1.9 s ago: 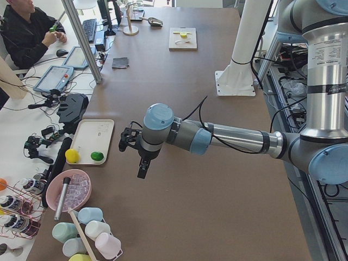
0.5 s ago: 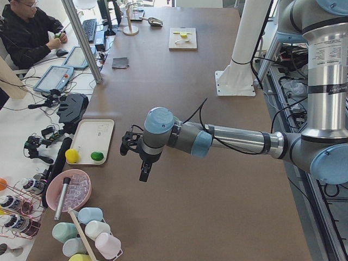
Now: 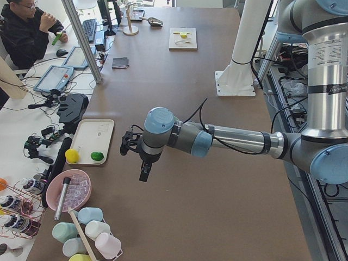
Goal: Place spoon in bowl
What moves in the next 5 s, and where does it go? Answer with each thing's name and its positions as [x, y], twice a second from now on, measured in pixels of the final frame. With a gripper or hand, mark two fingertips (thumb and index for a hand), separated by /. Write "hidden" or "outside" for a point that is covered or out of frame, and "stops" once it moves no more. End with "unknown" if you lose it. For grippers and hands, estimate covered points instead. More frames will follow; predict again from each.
hand on the left: [51, 17]/[55, 19] [47, 15]/[49, 15] [43, 14]/[42, 11] [40, 13]/[38, 8] [40, 14]/[38, 9] [40, 14]/[37, 9] [39, 15]/[37, 10] [38, 15]/[36, 10] [37, 16]/[34, 12] stops
robot's left gripper: [143, 178]/[148, 159] [142, 177]/[148, 158] [141, 170]/[147, 152] [138, 150]/[146, 134] [144, 136]/[149, 121] [151, 133]/[155, 118] [158, 137]/[162, 123] [163, 141]/[167, 129] [165, 136]/[166, 133] [163, 120]/[164, 120] [154, 91]/[154, 90]

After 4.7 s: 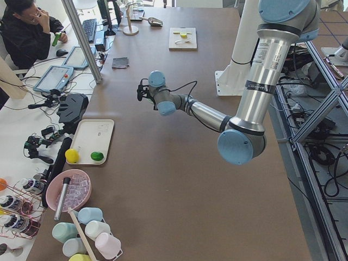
green bowl: [158, 101] [159, 92] [160, 84] [160, 78] stops
robot's left gripper: [157, 107]/[157, 106] [158, 84]/[158, 84] [162, 82]/[162, 81] [161, 84]/[161, 84] [162, 87]/[162, 81] [156, 80]/[157, 69] [151, 86]/[154, 76] [148, 90]/[152, 80] stops
robot's right gripper: [166, 9]/[167, 7] [166, 14]/[167, 11] [168, 19]/[170, 16] [169, 22]/[171, 18] [170, 23]/[171, 19] [174, 28]/[174, 24] [178, 36]/[178, 31] [180, 41]/[179, 35] [179, 43]/[178, 38] [179, 44]/[178, 40] [179, 44]/[179, 42]

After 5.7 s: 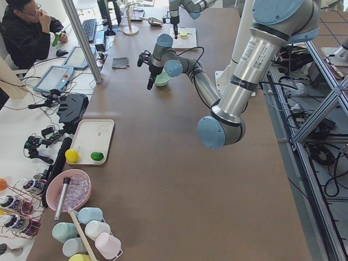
white spoon: [182, 39] [171, 38] [162, 43] [156, 53] hidden hidden hidden hidden hidden hidden hidden
hand on the left: [40, 15]/[38, 11] [45, 15]/[47, 16] [45, 15]/[48, 15] [39, 14]/[40, 9] stops
robot's left gripper: [149, 90]/[152, 79] [144, 95]/[149, 86] [139, 112]/[145, 102] [139, 120]/[145, 110] [139, 121]/[145, 111] [139, 122]/[145, 111] [138, 122]/[145, 112] [138, 122]/[144, 112] [135, 126]/[141, 115] [130, 142]/[135, 128] [134, 161]/[140, 145]
robot's right gripper: [176, 40]/[176, 39] [165, 36]/[165, 35] [152, 41]/[153, 40] [146, 57]/[147, 56] [147, 66]/[148, 64] [150, 70]/[150, 69] [150, 72]/[151, 70] [147, 69]/[152, 64] [151, 45]/[154, 41] [157, 22]/[158, 18] [163, 8]/[163, 4]

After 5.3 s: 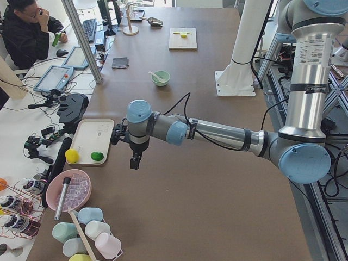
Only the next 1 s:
hand on the left: [38, 14]/[39, 8] [42, 14]/[44, 13] [46, 15]/[50, 18]
robot's left gripper: [136, 167]/[142, 151] [140, 174]/[145, 156] [140, 175]/[145, 157]

